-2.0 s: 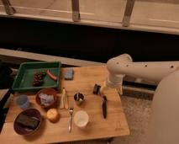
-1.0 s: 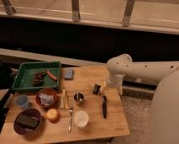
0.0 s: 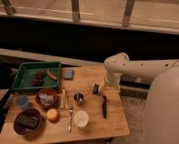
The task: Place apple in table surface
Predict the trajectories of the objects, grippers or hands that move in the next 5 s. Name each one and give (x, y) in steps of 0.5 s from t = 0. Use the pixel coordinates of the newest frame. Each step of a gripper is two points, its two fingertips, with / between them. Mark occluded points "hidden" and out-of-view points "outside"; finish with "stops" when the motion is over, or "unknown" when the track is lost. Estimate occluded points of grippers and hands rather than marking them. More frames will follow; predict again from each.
robot's right gripper: (102, 90)/(120, 91) (84, 89)/(102, 86) (66, 93)/(83, 86) (68, 94)/(85, 86) (60, 102)/(76, 91) (51, 111)/(66, 97) (50, 114)/(64, 99) (49, 116)/(62, 101) (47, 117)/(60, 103) (44, 120)/(57, 105) (46, 123)/(60, 108)

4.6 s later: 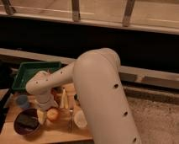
red-yellow apple: (53, 115) (53, 115) (53, 115) (53, 115) (53, 115) (52, 116) (55, 114) (61, 108) (73, 96) (83, 84) (84, 84)
robot's right gripper: (43, 121)/(57, 105) (47, 123)/(61, 108) (47, 123)/(61, 108) (47, 123)/(60, 108) (46, 122)/(59, 107) (48, 118)/(55, 110) (54, 114)/(54, 113) (60, 108)/(61, 107) (72, 95)/(73, 94) (84, 81)/(85, 81) (84, 81)/(85, 81)

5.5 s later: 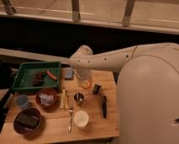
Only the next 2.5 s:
red-yellow apple: (86, 83) (81, 78) (81, 80) (82, 81) (83, 83) (84, 84)
robot's right gripper: (87, 82)/(88, 82) (82, 76)/(83, 76) (82, 78)/(83, 78) (79, 82)/(87, 78) (77, 84)/(91, 80) (77, 84)/(91, 79)

